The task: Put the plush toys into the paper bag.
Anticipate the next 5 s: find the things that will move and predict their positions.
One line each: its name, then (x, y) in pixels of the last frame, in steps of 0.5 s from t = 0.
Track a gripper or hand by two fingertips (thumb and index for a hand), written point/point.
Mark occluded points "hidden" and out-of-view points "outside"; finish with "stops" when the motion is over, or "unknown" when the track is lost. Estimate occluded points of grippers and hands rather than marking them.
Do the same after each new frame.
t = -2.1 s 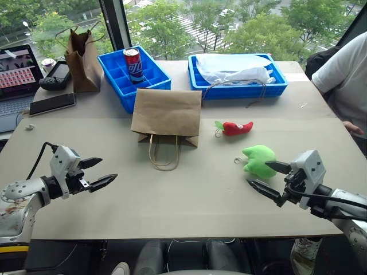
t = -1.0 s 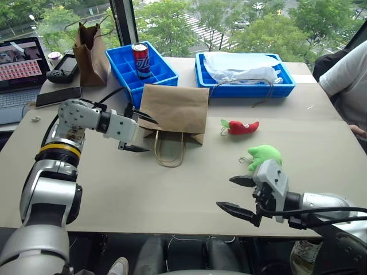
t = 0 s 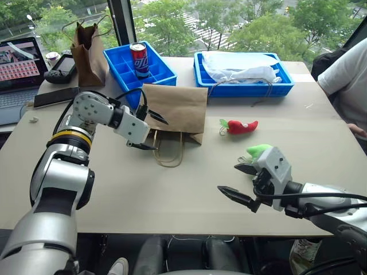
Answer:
brown paper bag: (173, 114) (173, 114) (174, 114) (181, 120) (192, 139) (195, 139) (198, 138) (196, 131) (198, 130) (199, 127) (198, 127)
green plush toy: (265, 159) (265, 159) (265, 159) (264, 159) (260, 158) (259, 157) (258, 157) (259, 157) (260, 157) (258, 156) (251, 158)
red chili plush toy: (240, 127) (240, 127) (240, 127) (239, 127) (234, 126) stops
left gripper: (169, 124)/(158, 149) (165, 131)/(151, 153) (171, 133)/(162, 144) (175, 138)/(173, 141) (191, 154)/(189, 157) (199, 150)/(198, 154) (206, 143)/(205, 146) (197, 118)/(196, 120) (201, 125)/(200, 127) (203, 125)/(202, 127) (206, 129)/(204, 131)
right gripper: (233, 166)/(217, 187) (236, 164)/(218, 183) (241, 165)/(222, 184) (237, 180)/(219, 199) (226, 185)/(209, 197) (219, 165)/(207, 166) (205, 159)/(200, 161) (204, 158)/(200, 159) (216, 157)/(209, 159) (261, 150)/(246, 156) (260, 154)/(249, 158)
person's hand: (366, 135)/(361, 137) (366, 136)/(361, 138) (366, 136)/(361, 138) (365, 135)/(360, 137) (360, 133)/(354, 134) (359, 131)/(353, 133) (357, 131)/(351, 132) (359, 132)/(353, 134) (360, 132)/(354, 134) stops

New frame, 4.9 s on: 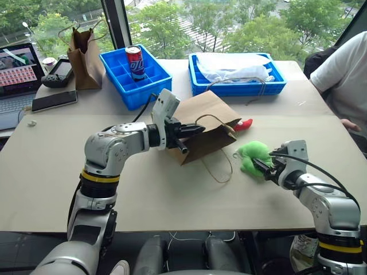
brown paper bag: (199, 127) (196, 128) (179, 137) (169, 143) (162, 145) (158, 145) (154, 144) (153, 146) (158, 142) (162, 143) (163, 143)
green plush toy: (255, 158) (233, 156) hidden hidden (190, 149) (187, 150) (183, 151) hidden hidden hidden hidden
red chili plush toy: (235, 125) (235, 125) (236, 124) (236, 124) (234, 124) (226, 127) (213, 134) hidden (177, 160) (193, 162) (201, 161)
left gripper: (205, 128)/(204, 130) (207, 132)/(206, 134) (212, 135)/(210, 138) (208, 136)/(207, 138) (200, 136)/(199, 138) (196, 138)/(194, 140) (190, 138)/(189, 140) (188, 138)/(187, 140) (189, 138)/(188, 141) (192, 142)/(191, 144) (196, 144)/(195, 146)
right gripper: (265, 154)/(252, 159) (240, 154)/(234, 157) (210, 146)/(205, 150) (209, 147)/(200, 152) (229, 140)/(215, 142) (227, 124)/(218, 123) (209, 134)/(204, 138) (170, 149)/(167, 154) (168, 148)/(163, 165) (195, 146)/(187, 167) (203, 151)/(196, 167)
person's hand: (361, 129)/(354, 132) (361, 129)/(354, 132) (364, 129)/(358, 133) (366, 127)/(362, 133) (366, 122)/(365, 138) (366, 122)/(364, 146) (366, 121)/(363, 144) (365, 129)/(366, 141) (366, 122)/(366, 138) stops

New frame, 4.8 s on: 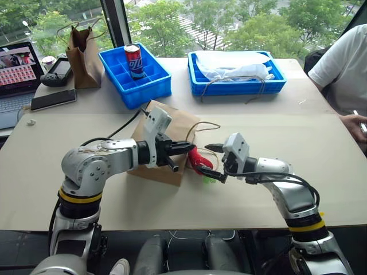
brown paper bag: (163, 143) (163, 142) (164, 143) (164, 142) (166, 143) (167, 144) (171, 139) (176, 132) (183, 129) (188, 129) (190, 127)
red chili plush toy: (201, 163) (201, 159) (183, 155) (178, 155) hidden hidden (192, 143) (190, 132) hidden hidden hidden
left gripper: (196, 145)/(195, 147) (195, 143)/(194, 145) (196, 142)/(195, 144) (196, 142)/(195, 144) (199, 143)/(198, 146) (200, 143)/(199, 146) (200, 138)/(199, 141) (197, 124)/(196, 127) (193, 115)/(192, 118) (182, 108)/(185, 114) (168, 99)/(176, 109)
right gripper: (204, 147)/(195, 167) (202, 157)/(197, 166) (179, 155)/(177, 161) (180, 148)/(172, 162) (209, 150)/(199, 169) (214, 158)/(206, 174) (217, 154)/(213, 160) (221, 123)/(221, 126) (219, 103)/(219, 107) (225, 94)/(221, 106) (235, 82)/(226, 106)
person's hand: (366, 120)/(366, 142) (366, 121)/(366, 140) (366, 120)/(366, 141) (366, 118)/(366, 139) (366, 123)/(366, 143) (366, 122)/(366, 142) (364, 130)/(362, 142) outside outside outside outside

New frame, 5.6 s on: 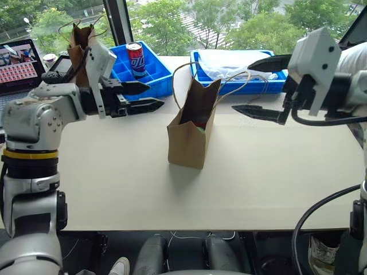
brown paper bag: (193, 125) (193, 125) (194, 126) (196, 127) (198, 127) (209, 124) (202, 123) (201, 142) (204, 146) (206, 151) (196, 151)
left gripper: (150, 87)/(165, 103) (157, 118)/(167, 138) (175, 125)/(189, 142) (183, 128)/(201, 144) (183, 132)/(201, 144) (190, 125)/(193, 128) (177, 117)/(175, 119) (174, 132)/(174, 133) (177, 134)/(176, 136) (179, 136)/(178, 138) (145, 109)/(148, 123)
right gripper: (247, 68)/(231, 107) (235, 116)/(231, 127) (208, 132)/(207, 135) (191, 133)/(190, 136) (187, 127)/(187, 129) (189, 125)/(188, 128) (239, 136)/(237, 138) (265, 144)/(264, 146) (267, 148)/(266, 150) (268, 152)/(267, 154) (274, 153)/(273, 155)

